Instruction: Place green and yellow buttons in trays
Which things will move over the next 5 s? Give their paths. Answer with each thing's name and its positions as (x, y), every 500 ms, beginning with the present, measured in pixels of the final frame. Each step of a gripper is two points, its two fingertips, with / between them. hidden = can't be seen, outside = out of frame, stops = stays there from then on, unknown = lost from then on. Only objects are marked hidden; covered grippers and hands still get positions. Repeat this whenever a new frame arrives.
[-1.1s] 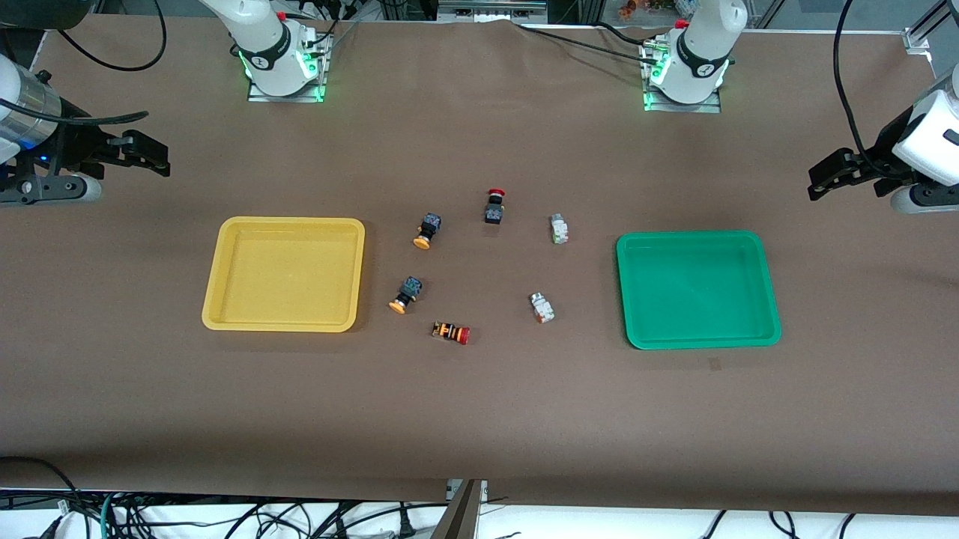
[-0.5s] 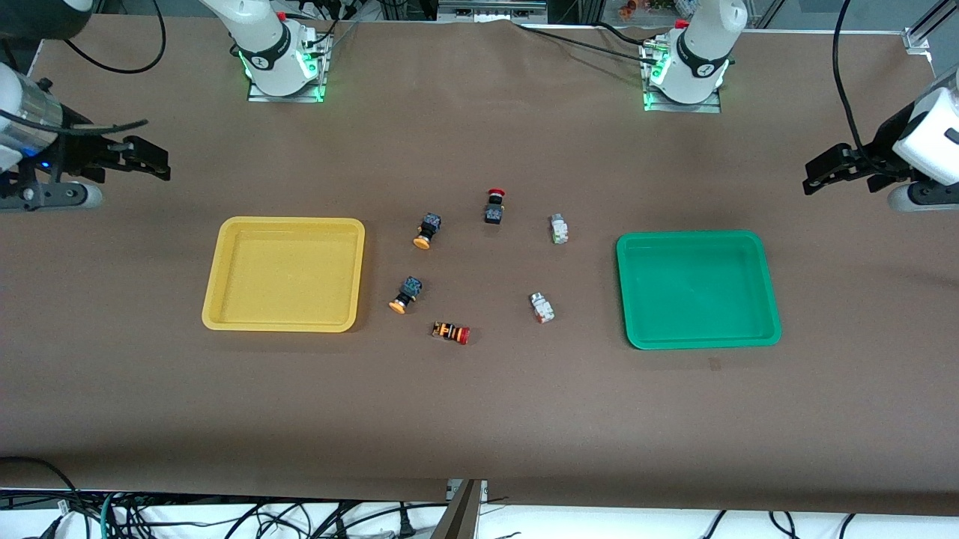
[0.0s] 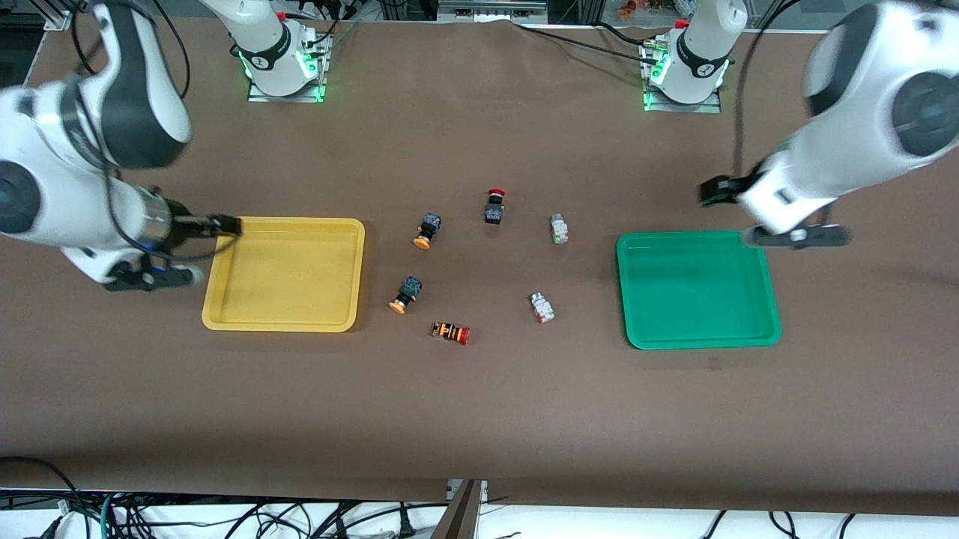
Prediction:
yellow-capped push button: (427, 231) (427, 231) (427, 231) (427, 231) (427, 231) (320, 252) hidden hidden (261, 265) stops
white-bodied green button: (559, 229) (559, 229) hidden hidden hidden hidden hidden hidden hidden hidden (656, 274)
white-bodied green button: (541, 307) (541, 307) (541, 307) (541, 307) (541, 307) (541, 307) (541, 307) (541, 307) (541, 307) hidden (682, 277)
robot's left gripper: (707, 202)/(761, 202) (584, 241)/(628, 238) (545, 233)/(584, 230) (550, 232)/(568, 230) (609, 232)/(624, 231) (647, 274)/(666, 273) (605, 299)/(647, 293) (541, 321)/(576, 305) (530, 319)/(552, 307) (586, 300)/(601, 295) (675, 283)/(691, 283)
robot's right gripper: (190, 236)/(239, 233) (317, 258)/(357, 271) (387, 233)/(422, 247) (409, 222)/(442, 234) (422, 224)/(437, 229) (322, 249)/(338, 251) (253, 258)/(269, 258) (293, 267)/(329, 277) (379, 278)/(410, 297) (389, 285)/(418, 303) (387, 292)/(402, 299)

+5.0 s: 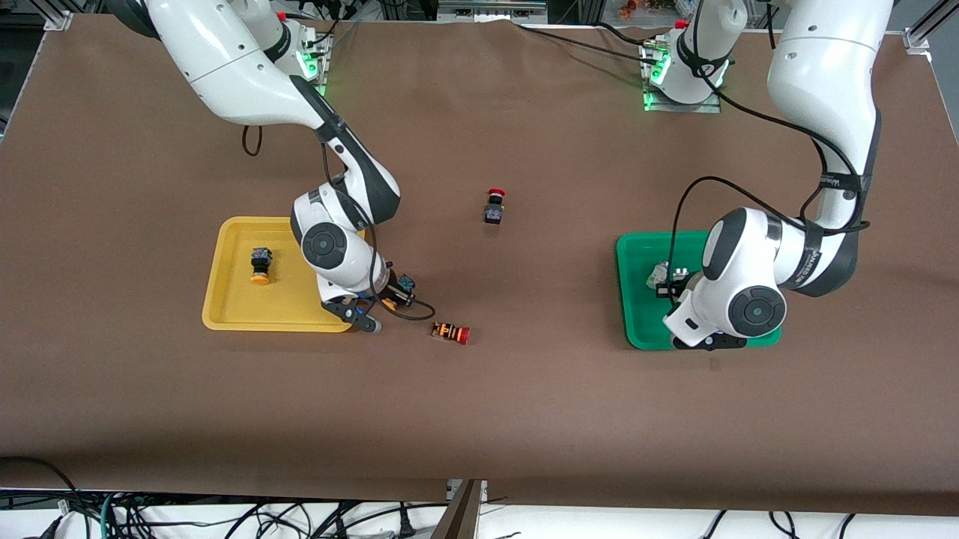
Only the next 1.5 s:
yellow-capped push button: (399, 292) (331, 268) (312, 261) (310, 259)
robot's left gripper: (672, 285)/(688, 284) (660, 277)/(691, 277) (709, 285)/(756, 280) (769, 261)/(826, 256)
robot's right gripper: (390, 293)/(404, 300) (321, 273)/(339, 276) (294, 268)/(319, 270) (196, 243)/(248, 241)

